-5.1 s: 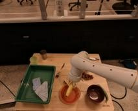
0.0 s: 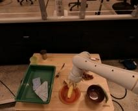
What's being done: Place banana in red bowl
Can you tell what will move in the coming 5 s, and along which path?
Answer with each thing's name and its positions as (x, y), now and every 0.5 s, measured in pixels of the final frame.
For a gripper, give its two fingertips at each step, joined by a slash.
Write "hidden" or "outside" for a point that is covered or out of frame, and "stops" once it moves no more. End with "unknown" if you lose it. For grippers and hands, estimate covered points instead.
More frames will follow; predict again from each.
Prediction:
robot's right gripper: (74, 90)/(68, 88) (72, 89)/(69, 88) (73, 90)/(69, 88) (73, 89)/(69, 88) (72, 89)/(69, 88) (72, 89)/(69, 88) (72, 89)/(69, 88) (73, 89)/(68, 88) (78, 89)/(64, 86) (79, 89)/(63, 85) (79, 89)/(63, 86)

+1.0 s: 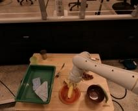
robot's right gripper: (73, 90)/(69, 88) (73, 89)/(69, 88) (72, 89)/(69, 88) (72, 89)/(69, 88) (72, 89)/(69, 88) (73, 89)/(68, 88) (78, 89)/(64, 86) (79, 89)/(63, 85) stops

